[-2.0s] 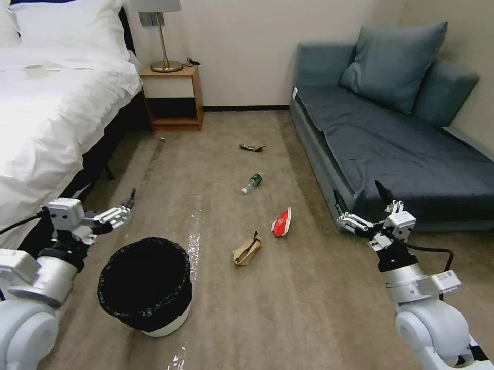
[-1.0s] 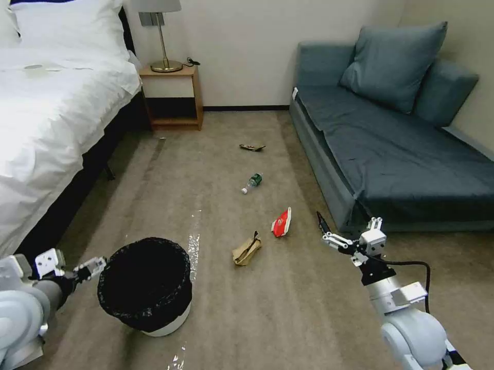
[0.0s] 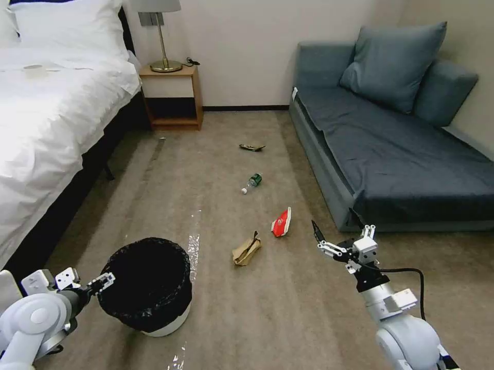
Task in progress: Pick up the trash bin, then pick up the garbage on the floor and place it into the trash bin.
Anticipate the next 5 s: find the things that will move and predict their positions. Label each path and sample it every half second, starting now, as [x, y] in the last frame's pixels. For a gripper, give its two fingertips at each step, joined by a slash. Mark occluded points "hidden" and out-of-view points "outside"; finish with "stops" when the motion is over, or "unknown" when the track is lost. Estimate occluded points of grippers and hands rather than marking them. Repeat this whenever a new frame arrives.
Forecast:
trash bin with black liner: [146, 286] [146, 286] [146, 286] [145, 280] [143, 265] [131, 255] [118, 244] [112, 238] stops
crushed red paper cup: [283, 224] [283, 224] [283, 224] [283, 224] [283, 224] [283, 224] [283, 224] [282, 225] [282, 227] [282, 230] [284, 237]
crumpled brown paper bag: [247, 251] [247, 251] [247, 251] [247, 251] [247, 251] [247, 251] [247, 251] [247, 252] [246, 254] [246, 259] [246, 268]
robot's left gripper: [84, 300]/[115, 278] [96, 299]/[122, 280] [107, 298]/[116, 291] [112, 298]/[113, 297] [107, 266]/[107, 265] [67, 232]/[67, 232] [71, 256]/[71, 256] [74, 257]/[75, 256] [78, 256]/[78, 256] stops
robot's right gripper: [350, 210]/[314, 223] [345, 215]/[309, 228] [345, 216]/[309, 230] [346, 221]/[309, 235] [369, 200]/[329, 208] [373, 203]/[332, 208] [371, 203]/[330, 208] [369, 205]/[329, 210] [368, 206]/[328, 212] stops

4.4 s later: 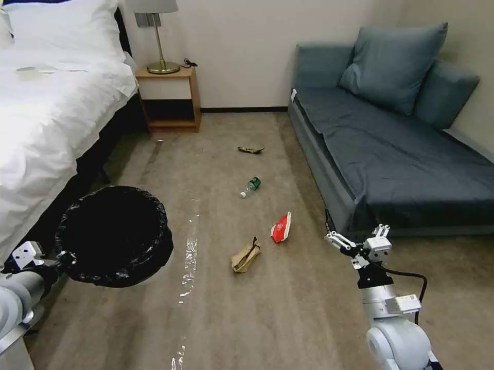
trash bin with black liner: [114, 237] [115, 237] [115, 237] [117, 237] [118, 237] [119, 237] [123, 237] [125, 241] [128, 245] [131, 247] [134, 249]
crushed red paper cup: [282, 229] [284, 236] [285, 243] [287, 251] [289, 261] [290, 272] [291, 279] stops
crumpled brown paper bag: [245, 257] [246, 266] [247, 275] [248, 284] [248, 297] [247, 311] [247, 318] stops
robot's left gripper: [78, 255]/[78, 255] [79, 256]/[80, 255] [79, 255]/[80, 255] [79, 256]/[79, 256] [81, 255]/[81, 255] [82, 255]/[82, 255] [83, 254]/[83, 254] [88, 257]/[89, 257] [93, 262]/[93, 262] [92, 263]/[93, 263] [98, 264]/[98, 264]
robot's right gripper: [367, 206]/[327, 212] [365, 206]/[326, 213] [362, 207]/[323, 213] [360, 208]/[321, 215] [360, 208]/[321, 216] [359, 209]/[320, 216] [364, 200]/[325, 208] [334, 239]/[304, 234] [312, 268]/[286, 264] [309, 273]/[284, 270] [300, 275]/[277, 272]

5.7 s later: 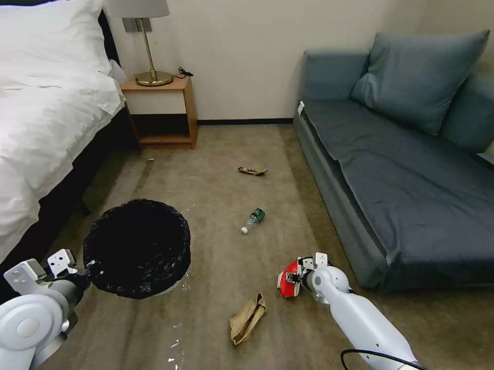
trash bin with black liner: [137, 249] [140, 250] [143, 251] [153, 252] [160, 252] [161, 250] [158, 244] [155, 237] [135, 228] [132, 218] [140, 223]
crushed red paper cup: [290, 280] [299, 269] [333, 200] [233, 180] [154, 204] [137, 216] [159, 220] [175, 246] [155, 233] [152, 219] [159, 224]
robot's left gripper: [101, 263]/[102, 263] [104, 263]/[104, 263] [106, 265]/[106, 264] [117, 265]/[118, 264] [125, 263]/[126, 262] [126, 261]/[127, 260] [121, 248]/[122, 248] [116, 240]/[116, 240] [93, 230]/[93, 230] [93, 216]/[93, 216] [100, 222]/[101, 222]
robot's right gripper: [303, 280]/[286, 277] [298, 265]/[295, 265] [333, 200]/[333, 200] [235, 179]/[235, 179] [149, 203]/[149, 203] [132, 217]/[132, 217] [156, 216]/[154, 218] [172, 189]/[154, 206] [286, 185]/[257, 194] [303, 294]/[273, 296] [265, 278]/[240, 286]

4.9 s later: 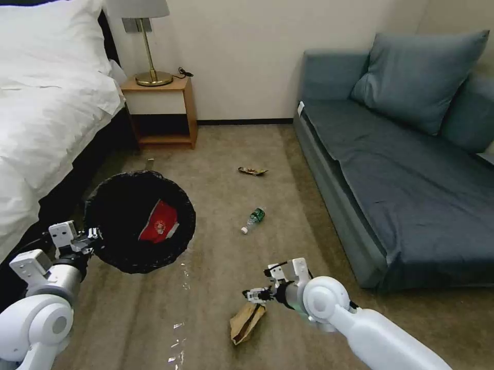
trash bin with black liner: [140, 222] [140, 225] [134, 224] [134, 225] [135, 227] [137, 228] [136, 230] [138, 230] [139, 232] stops
crumpled brown paper bag: [247, 319] [247, 319] [247, 319] [247, 319] [247, 321] [247, 322] [246, 323] [244, 321] [243, 318] [255, 289] [226, 246]
robot's left gripper: [99, 221]/[100, 221] [99, 224]/[100, 224] [93, 223]/[93, 223] [91, 226]/[92, 226] [92, 230]/[93, 229] [93, 230]/[94, 230] [93, 231]/[94, 231] [95, 231]/[96, 231] [95, 231]/[96, 231] [95, 232]/[95, 232] [94, 228]/[94, 228]
robot's right gripper: [270, 287]/[244, 293] [248, 231]/[247, 262] [251, 277]/[273, 296] [242, 296]/[266, 313] [231, 306]/[255, 323] [240, 310]/[264, 327] [238, 312]/[260, 329] [240, 312]/[253, 322] [246, 314]/[247, 316] [257, 296]/[257, 296] [288, 220]/[288, 220]

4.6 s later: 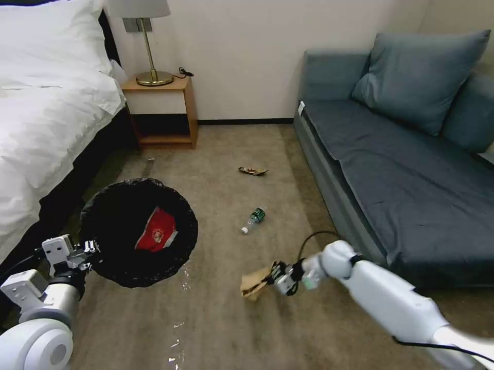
trash bin with black liner: [139, 233] [143, 232] [147, 232] [151, 235] [154, 237] [155, 237] [153, 237] [143, 238] [142, 249] [138, 239] [137, 237]
crushed red paper cup: [157, 231] [160, 231] [164, 230] [167, 235] [168, 237] [169, 237] [171, 236] [164, 236] [165, 250] [162, 238] [161, 234]
crumpled brown paper bag: [258, 282] [219, 237] [179, 191] [135, 223] [107, 233] [137, 229] [150, 250] [145, 256] [145, 269] [142, 258] [141, 255]
robot's left gripper: [95, 232]/[95, 232] [94, 228]/[95, 227] [103, 228]/[104, 228] [111, 235]/[111, 235] [112, 234]/[112, 234] [112, 234]/[113, 234] [113, 236]/[113, 235] [99, 237]/[100, 237] [105, 252]/[105, 252] [96, 237]/[96, 237] [94, 237]/[95, 237]
robot's right gripper: [263, 283]/[263, 283] [294, 211]/[294, 211] [213, 172]/[213, 173] [150, 226]/[150, 226] [125, 234]/[124, 234] [151, 228]/[150, 230] [164, 204]/[159, 229] [277, 130]/[243, 143] [346, 189]/[310, 192] [335, 206]/[299, 211] [327, 211]/[293, 216]

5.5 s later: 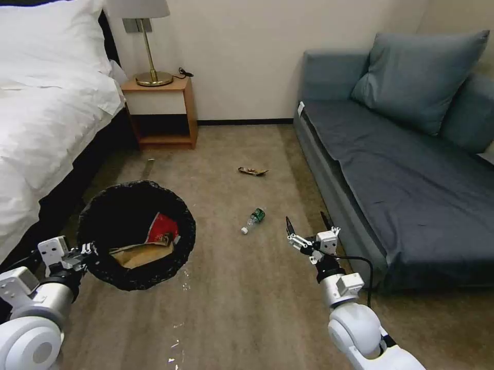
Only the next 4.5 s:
robot's right gripper: [321, 214]/[288, 219] [320, 215]/[287, 221] [319, 216]/[286, 222] [315, 218]/[283, 224] [314, 219]/[282, 225] [314, 218]/[282, 225] [310, 220]/[279, 227] [306, 223]/[274, 232] [305, 225]/[274, 234] [293, 219]/[264, 236]

